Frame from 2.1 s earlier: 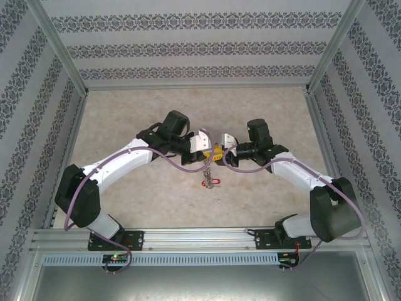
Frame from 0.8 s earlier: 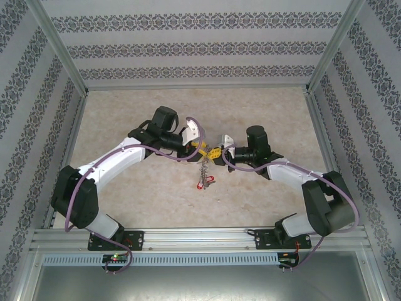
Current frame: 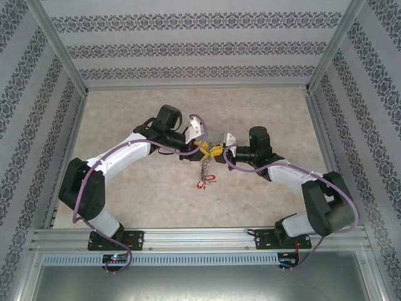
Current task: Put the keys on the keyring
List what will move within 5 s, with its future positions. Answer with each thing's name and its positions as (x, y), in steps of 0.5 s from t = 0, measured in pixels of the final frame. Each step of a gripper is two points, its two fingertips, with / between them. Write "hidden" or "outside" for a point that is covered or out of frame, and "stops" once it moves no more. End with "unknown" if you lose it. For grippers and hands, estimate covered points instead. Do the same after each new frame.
large metal keyring: (205, 163) (205, 163) (206, 163) (205, 164) (205, 167) (204, 165) (209, 154) (208, 159) stops
red-tagged key: (202, 185) (202, 185) (202, 184) (202, 184) (202, 185) (201, 184) (207, 172) (203, 178) stops
blue-tagged key: (206, 154) (206, 154) (206, 154) (206, 156) (202, 161) (201, 160) (208, 152) (211, 155) stops
robot's left gripper: (207, 148)/(208, 155) (207, 147)/(208, 154) (205, 147)/(206, 152) (206, 152)/(206, 152) (204, 155)/(204, 155) (203, 154)/(203, 156) (208, 149)/(208, 152) (198, 138)/(200, 146) (206, 141)/(208, 148) (205, 144)/(207, 152) (206, 144)/(207, 148)
robot's right gripper: (209, 154)/(209, 153) (209, 154)/(209, 153) (209, 153)/(209, 153) (208, 156)/(209, 152) (206, 158)/(206, 153) (206, 154)/(206, 154) (210, 143)/(210, 143) (210, 145)/(210, 145) stops

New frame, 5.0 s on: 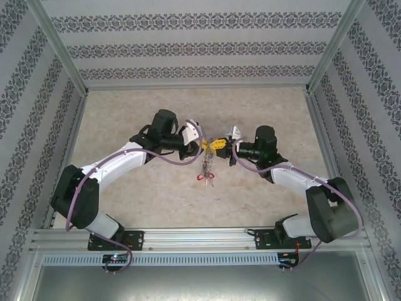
large metal keyring: (207, 157) (204, 157) (203, 158) (202, 157) (202, 156) (202, 154) (206, 148) (206, 144) (202, 147) (201, 150) (200, 153)
red-tagged key: (202, 178) (203, 178) (201, 180) (201, 179) (201, 175) (203, 172) (211, 168) (206, 164) (209, 163) (207, 167) (204, 171)
red-tagged key: (211, 178) (206, 179) (203, 179) (203, 178) (203, 174) (205, 172) (213, 167) (207, 164) (212, 162) (209, 166) (206, 170)
blue-tagged key: (211, 155) (212, 157) (210, 155) (207, 155) (207, 155) (207, 153) (202, 149) (202, 147) (200, 148) (199, 152) (199, 155)
robot's left gripper: (206, 144)/(207, 148) (203, 148)/(203, 148) (198, 143)/(200, 151) (199, 138)/(201, 145) (201, 142)/(202, 145) (201, 143)/(201, 143) (201, 137)/(201, 137) (201, 134)/(203, 136) (196, 134)/(199, 141) (191, 132)/(194, 139) (194, 139)/(196, 145)
robot's right gripper: (210, 147)/(210, 146) (206, 141)/(206, 141) (207, 137)/(207, 136) (205, 142)/(205, 142) (204, 143)/(204, 142) (203, 140)/(204, 139) (201, 132)/(201, 132) (201, 130)/(201, 130) (199, 135)/(199, 134) (201, 139)/(201, 138) (200, 142)/(200, 142)

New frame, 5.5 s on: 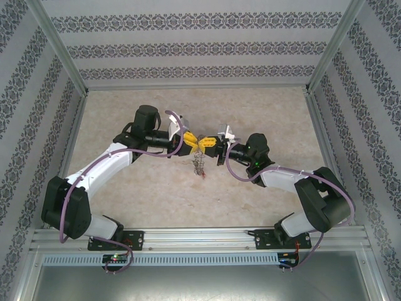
large metal keyring: (199, 156) (199, 158) (200, 161) (199, 165) (196, 168) (193, 171) (194, 168) (195, 165) (194, 166) (192, 170) (194, 168)
red-tagged key: (202, 174) (203, 177) (204, 180) (204, 183) (200, 184) (197, 186) (197, 186) (197, 187) (196, 187) (196, 190) (198, 187)
red-tagged key: (204, 174) (205, 177) (207, 180) (206, 182) (203, 181) (200, 181) (200, 182) (199, 183) (199, 184) (200, 186) (201, 183)
blue-tagged key: (199, 159) (199, 159) (199, 160) (198, 162) (197, 165) (197, 167) (197, 164) (197, 162) (196, 163) stops
robot's left gripper: (197, 141)/(198, 147) (197, 145)/(198, 149) (197, 148)/(197, 148) (193, 153)/(193, 153) (193, 158)/(193, 158) (193, 159)/(193, 159) (194, 157)/(194, 161) (194, 152)/(194, 154) (192, 154)/(192, 154) (191, 158)/(191, 158) (192, 158)/(192, 159)
robot's right gripper: (199, 144)/(199, 143) (198, 145)/(198, 145) (198, 146)/(198, 145) (201, 154)/(202, 147) (200, 162)/(201, 154) (196, 164)/(196, 158) (195, 160)/(195, 159) (197, 153)/(197, 153) (198, 159)/(199, 152) (195, 161)/(195, 154) (194, 158)/(194, 157)

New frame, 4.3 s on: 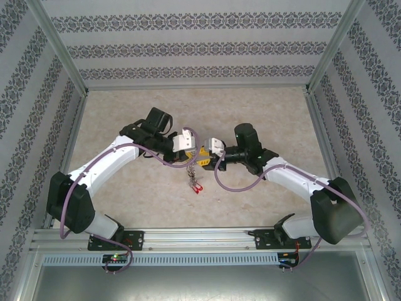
large metal keyring: (192, 170) (194, 171) (195, 162) (196, 154) (193, 159) (193, 160) (194, 159) (194, 159) (193, 163) (193, 166) (193, 168)
red-tagged key: (195, 189) (198, 191) (197, 181) (195, 171) (194, 181) (199, 179) (200, 178) (198, 178) (196, 180) (195, 183) (195, 189)
red-tagged key: (199, 186) (202, 186) (200, 178) (197, 171) (196, 179) (200, 177) (202, 176) (200, 177) (199, 180) (198, 183) (197, 188)
blue-tagged key: (193, 167) (195, 167) (197, 162) (198, 157) (195, 159) (194, 160) (197, 159) (199, 159) (196, 162) (194, 164) (194, 165)
robot's left gripper: (191, 157)/(191, 157) (192, 159)/(192, 159) (191, 152)/(191, 156) (188, 144)/(189, 151) (188, 139)/(190, 150) (188, 147)/(189, 154) (189, 152)/(189, 152) (190, 148)/(190, 148) (187, 156)/(187, 156) (187, 158)/(187, 158) (188, 160)/(188, 160)
robot's right gripper: (197, 163)/(197, 155) (194, 159)/(194, 157) (197, 149)/(197, 148) (198, 142)/(198, 141) (195, 149)/(195, 149) (192, 148)/(192, 148) (192, 148)/(192, 148) (190, 143)/(190, 142) (191, 154)/(191, 151) (196, 168)/(196, 159) (199, 163)/(199, 152)

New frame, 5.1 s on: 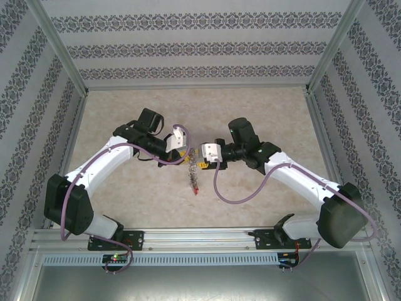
large metal keyring: (193, 168) (194, 169) (194, 169) (195, 170) (197, 169) (199, 167) (200, 164) (202, 161) (204, 163) (207, 168) (204, 183)
red-tagged key: (195, 191) (196, 191) (197, 192) (198, 193) (199, 190) (199, 188) (200, 184) (202, 180) (202, 179) (202, 180) (207, 201)
red-tagged key: (197, 189) (198, 190) (199, 190) (200, 191) (202, 189) (202, 186) (203, 183) (204, 180) (206, 180) (209, 182) (210, 189)
blue-tagged key: (194, 165) (195, 165) (196, 165) (197, 166) (201, 164) (202, 163) (201, 161) (205, 159) (209, 159) (211, 164) (207, 172)
robot's left gripper: (188, 160)/(188, 160) (189, 159)/(189, 159) (189, 159)/(189, 159) (191, 157)/(191, 157) (193, 155)/(193, 155) (194, 155)/(194, 155) (194, 153)/(194, 153) (197, 147)/(197, 147) (200, 149)/(200, 149) (203, 158)/(203, 158) (196, 167)/(196, 167)
robot's right gripper: (198, 164)/(197, 153) (195, 164)/(194, 156) (191, 160)/(191, 157) (195, 156)/(195, 156) (197, 154)/(197, 153) (199, 153)/(199, 153) (200, 151)/(200, 150) (202, 144)/(202, 143) (204, 143)/(204, 142) (208, 154)/(208, 153) (210, 163)/(210, 153)

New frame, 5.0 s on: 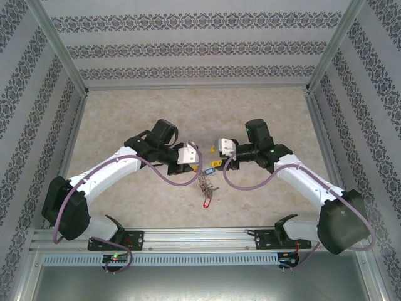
large metal keyring: (204, 183) (204, 182) (203, 181) (202, 177) (200, 171) (199, 168) (198, 171) (196, 172) stops
red-tagged key: (207, 201) (207, 201) (205, 200) (203, 196) (199, 188) (195, 185) (193, 187) (192, 187) (194, 189) (189, 191) (189, 191)
red-tagged key: (210, 189) (210, 189) (208, 188) (205, 184) (200, 178) (196, 174) (197, 176) (199, 177) (200, 179) (192, 181) (192, 181)
blue-tagged key: (207, 172) (209, 176) (207, 173) (206, 169) (206, 163) (205, 162) (204, 166) (204, 168) stops
robot's left gripper: (196, 167)/(196, 167) (197, 166)/(197, 166) (196, 164)/(196, 164) (197, 160)/(197, 160) (195, 157)/(195, 157) stops
robot's right gripper: (210, 163)/(210, 153) (204, 172)/(203, 162) (201, 169)/(201, 165) (199, 165)/(200, 163) (201, 158)/(201, 157) (202, 150)/(202, 150) (203, 162)/(203, 152) (198, 163)/(198, 154) (199, 167)/(201, 158) (200, 163)/(202, 155) (198, 162)/(199, 156)

